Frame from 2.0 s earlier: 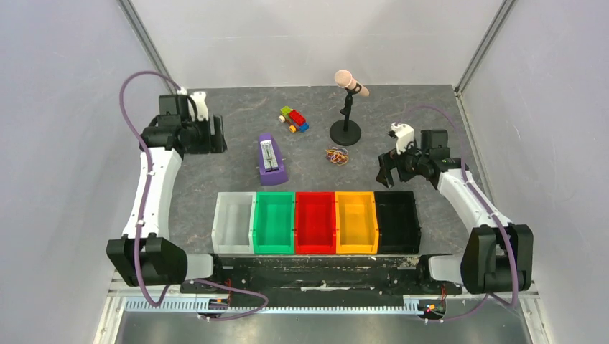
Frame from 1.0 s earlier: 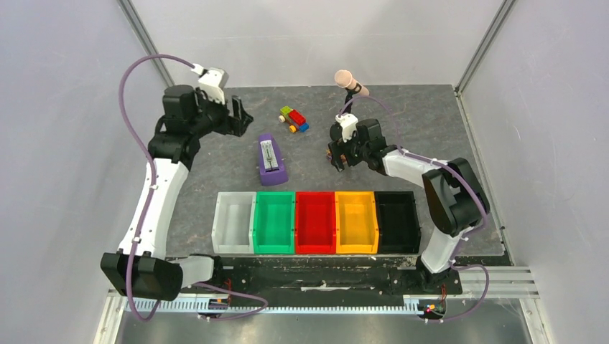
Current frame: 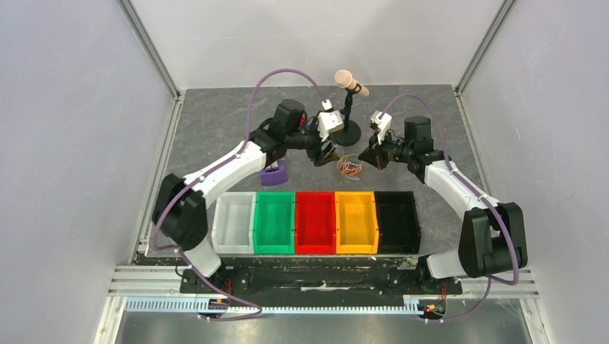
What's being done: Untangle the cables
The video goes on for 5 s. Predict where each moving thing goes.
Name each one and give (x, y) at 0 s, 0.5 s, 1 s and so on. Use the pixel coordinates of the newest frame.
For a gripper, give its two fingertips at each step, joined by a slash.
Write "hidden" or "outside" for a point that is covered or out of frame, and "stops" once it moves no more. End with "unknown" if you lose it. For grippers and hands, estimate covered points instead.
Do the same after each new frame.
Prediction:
yellow cable: (349, 165) (348, 160) (342, 147) (340, 140) (342, 135) (343, 134) (341, 136) (342, 146) (339, 158) stops
white cable: (351, 171) (350, 164) (344, 156) (343, 153) (346, 149) (346, 149) (344, 152) (344, 159) (344, 169) stops
red cable: (350, 168) (349, 162) (343, 152) (341, 145) (344, 142) (345, 142) (343, 144) (343, 153) (341, 162) stops
blue cable: (350, 168) (349, 162) (343, 152) (341, 145) (344, 142) (345, 142) (343, 144) (343, 153) (341, 162) stops
robot's left gripper: (333, 140)/(339, 157) (350, 146)/(352, 153) (340, 135)/(340, 135) (345, 132)/(345, 132) (346, 125)/(346, 125) (348, 127)/(348, 127) (347, 128)/(347, 128) (331, 115)/(337, 130) (343, 130)/(342, 144) (345, 136)/(344, 153) (354, 152)/(353, 153)
robot's right gripper: (359, 156)/(359, 156) (354, 149)/(354, 148) (366, 142)/(379, 126) (351, 148)/(362, 137) (342, 160)/(353, 144) (341, 158)/(352, 135) (346, 146)/(346, 145) (346, 154)/(346, 153) (344, 161)/(344, 160) (344, 164)/(344, 164) (342, 166)/(343, 165)

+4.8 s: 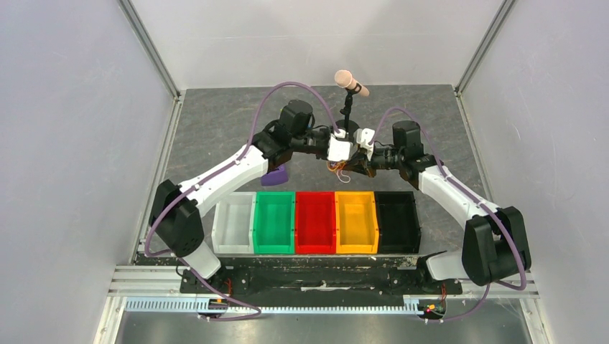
yellow cable: (338, 164) (343, 155) (335, 126) (329, 108) (316, 99) (291, 84) (280, 70) (314, 75) (305, 71) (304, 83) (315, 123)
white cable: (343, 172) (351, 168) (362, 169) (371, 167) (367, 162) (314, 141) (268, 122) (326, 140) (328, 158) (329, 170) (330, 171)
red cable: (340, 167) (349, 162) (362, 164) (371, 162) (368, 156) (316, 138) (270, 123) (330, 139) (332, 160) (334, 174) (335, 174)
blue cable: (340, 167) (349, 162) (362, 164) (371, 162) (368, 156) (316, 138) (270, 123) (330, 139) (332, 160) (334, 174) (335, 174)
robot's left gripper: (354, 142)/(352, 152) (344, 135)/(344, 135) (316, 82)/(316, 82) (300, 68)/(300, 68) (284, 66)/(284, 66) (255, 27)/(255, 27) (265, 24)/(265, 24) (302, 25)/(302, 25) (308, 7)/(308, 7) (281, 1)/(281, 1) (283, 75)/(283, 75)
robot's right gripper: (342, 166)/(342, 165) (352, 163)/(352, 162) (362, 164)/(362, 163) (374, 165)/(374, 164) (379, 164)/(380, 163) (384, 177)/(388, 169) (360, 145)/(374, 126) (326, 136)/(340, 111) (324, 163)/(328, 156) (333, 162)/(343, 145) (348, 160)/(361, 139)

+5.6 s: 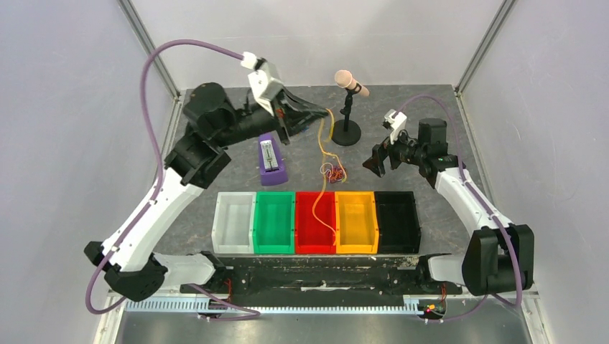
yellow cable: (328, 170) (363, 193) (360, 221) (360, 221) (362, 219) (363, 218) (360, 218) stops
robot's left gripper: (329, 111)/(329, 111) (370, 152)/(370, 152) (365, 195)/(365, 195) (365, 205)/(365, 207) (360, 196)/(360, 209) (366, 203)/(367, 208) (366, 211)/(366, 211) (357, 208)/(357, 208) (357, 206)/(357, 214) (347, 170)/(352, 190) (312, 141)/(323, 161)
robot's right gripper: (363, 163)/(379, 146) (387, 163)/(406, 151) (391, 166)/(409, 153) (391, 169)/(409, 156) (390, 171)/(406, 157) (389, 172)/(405, 158) (392, 171)/(407, 158) (393, 171)/(409, 158) (395, 170)/(411, 158) (368, 162)/(385, 150) (333, 174)/(348, 162)

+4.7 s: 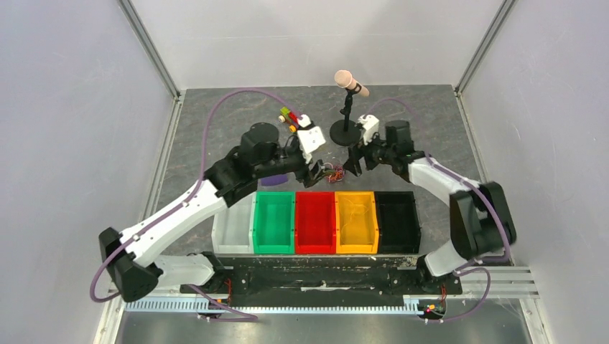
white cable: (331, 171) (331, 170) (337, 162) (338, 154) (338, 159) (337, 161) (337, 163) (337, 163) (337, 163) (344, 162) (353, 161)
red cable: (336, 174) (335, 175) (338, 165) (339, 157) (339, 161) (338, 163) (339, 164) (339, 165) (339, 165) (346, 166) (355, 166)
blue cable: (336, 174) (335, 175) (338, 165) (339, 157) (339, 161) (338, 163) (339, 164) (339, 165) (339, 165) (346, 166) (355, 166)
robot's left gripper: (326, 149)/(335, 169) (301, 138)/(314, 155) (301, 141)/(313, 152) (327, 143)/(336, 150) (338, 145)/(342, 147) (342, 143)/(348, 145) (339, 148)/(345, 150) (334, 142)/(341, 143) (341, 152)/(345, 152) (347, 156)/(347, 156) (351, 150)/(351, 150)
robot's right gripper: (344, 166)/(360, 153) (332, 173)/(341, 166) (338, 152)/(339, 151) (339, 147)/(339, 147) (338, 152)/(339, 151) (338, 154)/(338, 153) (339, 154)/(339, 154) (340, 154)/(340, 154) (338, 154)/(338, 154) (339, 156)/(339, 155) (348, 159)/(349, 157)

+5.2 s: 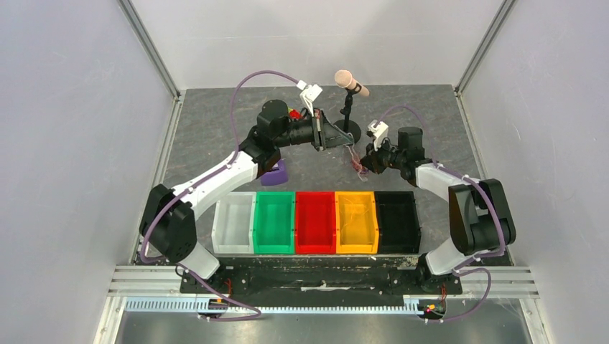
white cable: (357, 161) (355, 133) (307, 119) (326, 121) (278, 170) (237, 211) (234, 221) stops
red cable: (359, 166) (363, 162) (369, 166) (372, 169) (370, 168) stops
blue cable: (359, 166) (363, 162) (369, 166) stops
robot's left gripper: (353, 140)/(353, 140) (356, 113)/(356, 113) (343, 71)/(343, 71) (334, 80)/(334, 80) (296, 157)/(296, 157) (248, 194)/(248, 194) (246, 199)/(246, 199) (240, 224)/(240, 224) (240, 211)/(240, 211) (229, 199)/(238, 212) (257, 170)/(265, 185)
robot's right gripper: (359, 162)/(360, 160) (366, 167)/(368, 165) (374, 165)/(375, 165) (377, 167)/(378, 166) (377, 164)/(377, 164) (377, 164)/(377, 164) (377, 164)/(377, 164) (377, 163)/(378, 163) (377, 163)/(377, 163) (377, 165)/(378, 164) (373, 160)/(373, 160)

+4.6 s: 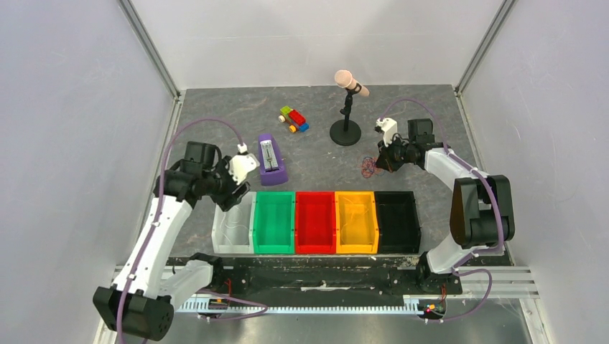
red cable: (368, 167) (367, 165) (364, 171) (361, 174) (359, 177) (357, 175) (360, 167) (347, 156) (338, 136) (332, 108) (315, 87)
blue cable: (368, 167) (367, 167) (365, 173) (362, 176) (360, 179) (357, 176) (366, 173) (368, 171) (374, 168) (383, 164) (376, 166)
robot's left gripper: (230, 186)/(240, 201) (286, 167)/(292, 183) (339, 165)/(345, 175) (343, 161)/(350, 168) (342, 163)/(349, 167) (348, 163)/(349, 163) (334, 145)/(334, 145) (319, 113)/(319, 113) (311, 82)/(311, 82) (292, 48)/(292, 48) (281, 29)/(281, 29)
robot's right gripper: (376, 164)/(377, 164) (372, 160)/(372, 159) (368, 162)/(369, 161) (363, 167)/(364, 166) (362, 168)/(362, 167) (362, 166)/(362, 165) (370, 164)/(370, 163) (378, 163)/(379, 162) (392, 176)/(393, 175) (397, 175)/(397, 175) (398, 172)/(399, 172)

